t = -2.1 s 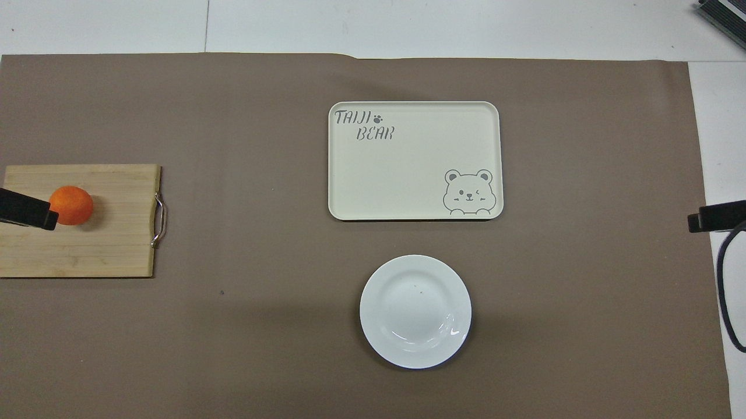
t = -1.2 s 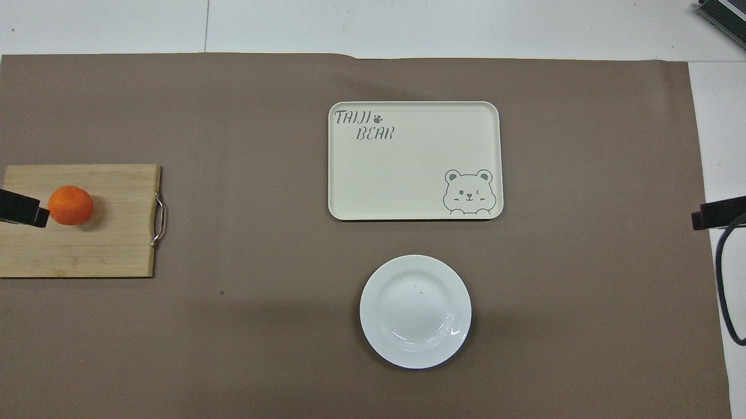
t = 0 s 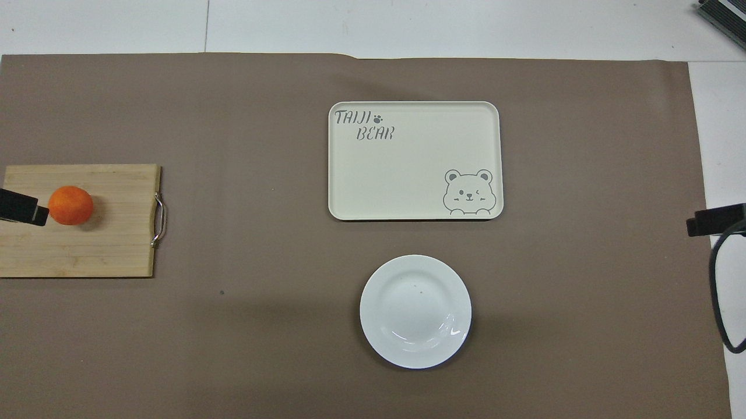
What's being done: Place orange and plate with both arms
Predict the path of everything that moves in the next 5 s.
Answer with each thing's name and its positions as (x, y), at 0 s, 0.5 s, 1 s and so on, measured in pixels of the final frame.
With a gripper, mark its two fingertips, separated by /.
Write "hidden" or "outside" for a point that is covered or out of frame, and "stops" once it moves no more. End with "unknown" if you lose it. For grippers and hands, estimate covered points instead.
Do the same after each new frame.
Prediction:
orange: (71, 206) (71, 206) (71, 206) (71, 206) (71, 206) (71, 206) (71, 206) (70, 206) (70, 204) (106, 184) (210, 200)
robot's left gripper: (37, 216)/outside (36, 211)/outside (30, 200)/outside (44, 184)/outside (45, 187)/outside (63, 184)/(13, 180) (80, 194)/(33, 187) (90, 207)/(45, 198) (87, 204)/(49, 196) (120, 182)/(82, 168) (227, 198)/(193, 180)
robot's right gripper: outside/(697, 230) outside/(697, 230) outside/(697, 230) outside/(697, 230) outside/(682, 232) (721, 237)/(662, 243) (697, 243)/(646, 250) (686, 245)/(637, 252) (680, 246)/(633, 253) (665, 246)/(624, 250) (616, 253)/(587, 261)

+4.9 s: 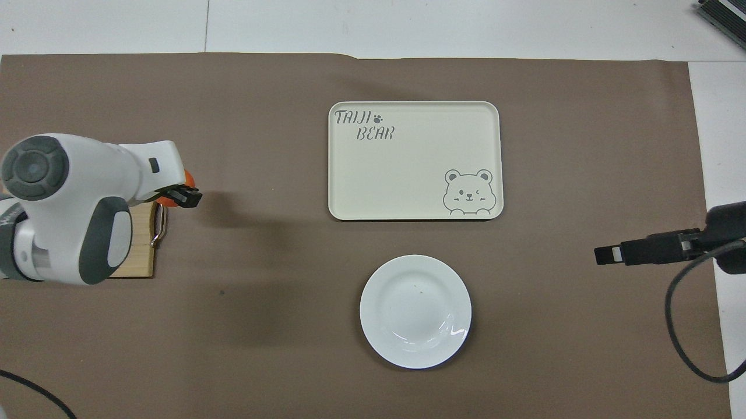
orange: (173, 187) (299, 230) hidden (414, 310) (411, 322) (407, 317) (411, 313) stops
robot's left gripper: (192, 191)/(158, 173) (317, 229)/(283, 216) (408, 300)/(372, 287) (435, 313)/(399, 301) (425, 287)/(381, 277) (342, 242)/(295, 235) (212, 201)/(164, 189) (101, 187)/(43, 170) (73, 192)/(8, 172) (64, 197)/outside (64, 204)/outside
robot's right gripper: (633, 253)/(599, 258) (592, 265)/(573, 274) (568, 279)/(556, 286) (544, 289)/(537, 296) (528, 300)/(524, 306) (514, 310)/(508, 318) (494, 315)/(485, 325) (485, 322)/(475, 331) (480, 325)/(470, 335) (469, 325)/(457, 335) (466, 326)/(453, 337)

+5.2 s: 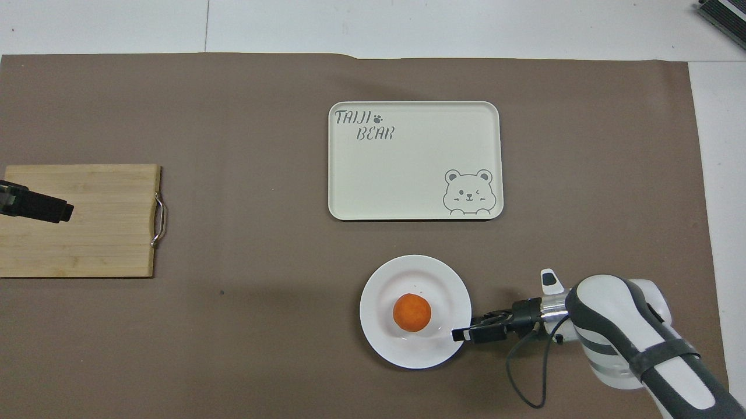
orange: (411, 312) (410, 312) (405, 319) (421, 337) (404, 328) (411, 311) (402, 268) (375, 188) (398, 140) (378, 146) (376, 165)
white plate: (415, 312) (414, 312) (411, 314) (410, 313) (408, 303) (405, 287) (404, 245) (403, 197) (405, 167) (402, 158) (402, 162)
robot's right gripper: (466, 326)/(453, 337) (458, 328)/(452, 333) (456, 329)/(455, 330) (455, 327)/(455, 328) (452, 324)/(452, 324) (450, 309)/(449, 309) (450, 270)/(449, 269) (447, 220)/(446, 219) (447, 192)/(446, 191) (442, 179)/(441, 179) (442, 185)/(441, 184)

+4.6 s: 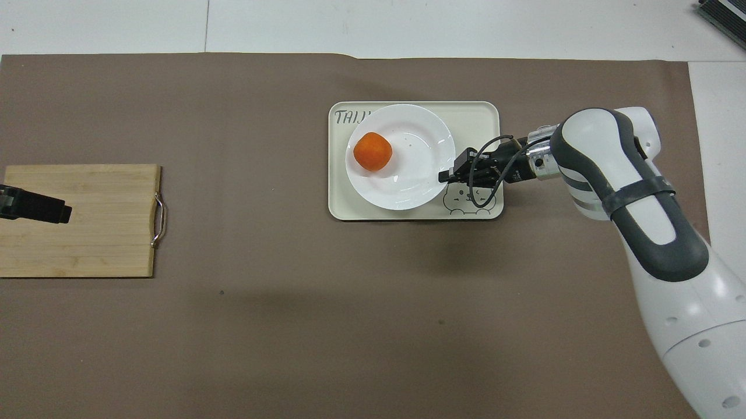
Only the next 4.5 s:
orange: (372, 151) (378, 169) (389, 179) (395, 180) stops
robot's right gripper: (441, 180)/(440, 179) (443, 186)/(442, 186) (446, 186)/(445, 185) (466, 185)/(449, 172) (509, 163)/(478, 159) (568, 150)/(526, 155) (652, 166)/(601, 166) (720, 188)/(661, 186) outside/(713, 212) outside/(720, 223)

